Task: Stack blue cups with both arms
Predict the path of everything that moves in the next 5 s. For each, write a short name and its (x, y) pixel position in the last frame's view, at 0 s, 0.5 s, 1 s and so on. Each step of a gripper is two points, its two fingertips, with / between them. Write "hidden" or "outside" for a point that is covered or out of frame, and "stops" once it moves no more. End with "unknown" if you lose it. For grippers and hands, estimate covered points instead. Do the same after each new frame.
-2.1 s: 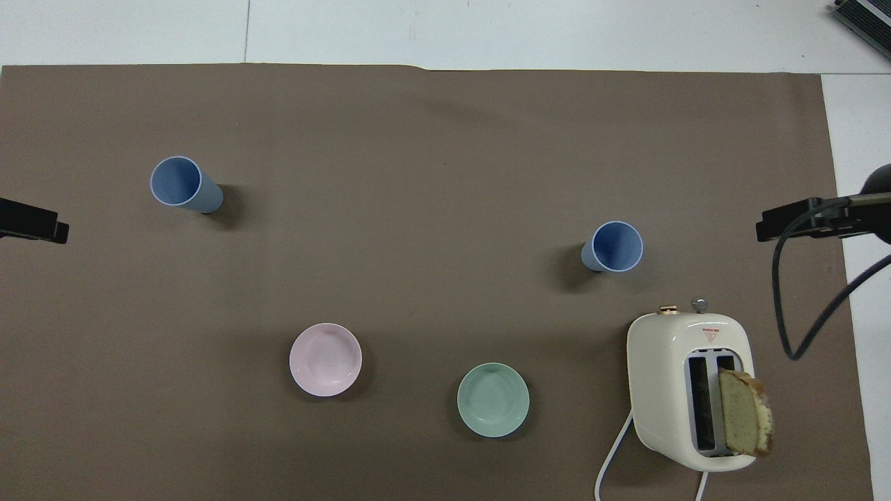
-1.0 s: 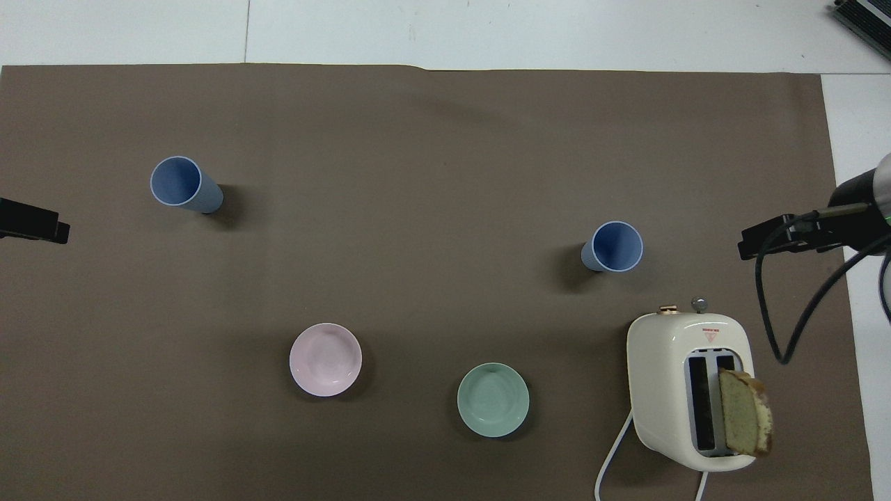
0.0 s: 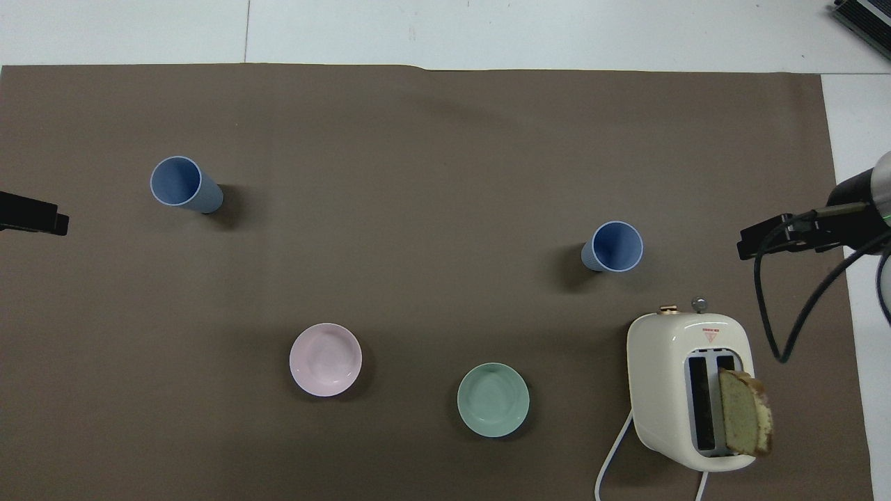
blue cup: (185, 184) (185, 184) (185, 184) (185, 184) (185, 184) (185, 184) (185, 184) (189, 182) (215, 178) (376, 231) (394, 239)
robot's left gripper: (54, 217)/outside (53, 208)/outside (53, 208)/outside (56, 204)/outside (97, 171)/(24, 166) (145, 171)/(85, 167) (176, 174)/(124, 170) (166, 183)/(159, 182) (237, 179)/(235, 179) (371, 233)/(367, 233) (390, 227)/(346, 226)

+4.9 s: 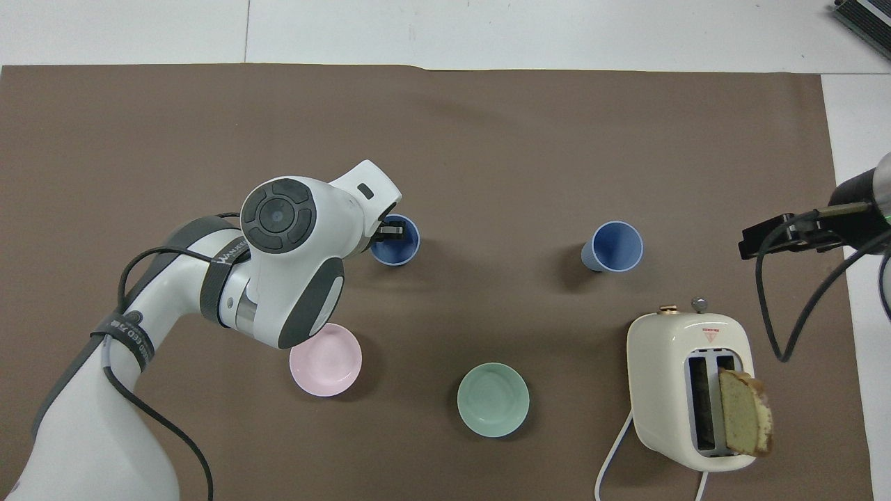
blue cup: (613, 246) (613, 246) (613, 246) (613, 246) (612, 246) (605, 239) (544, 210) (442, 210) (394, 227) (389, 231) (393, 237)
robot's left gripper: (386, 230)/(356, 229) (323, 214)/(263, 216) (141, 208)/(67, 208) (69, 217)/outside (73, 225)/outside stops
robot's right gripper: (823, 239)/(748, 247) (818, 231)/(744, 238) (769, 234)/(707, 239) (691, 223)/(638, 232) (668, 234)/(633, 241) (631, 239)/(629, 240) (587, 209)/(584, 208) (461, 217)/(458, 217) (429, 230)/(427, 230) (420, 231)/(416, 231) (464, 221)/(420, 218)

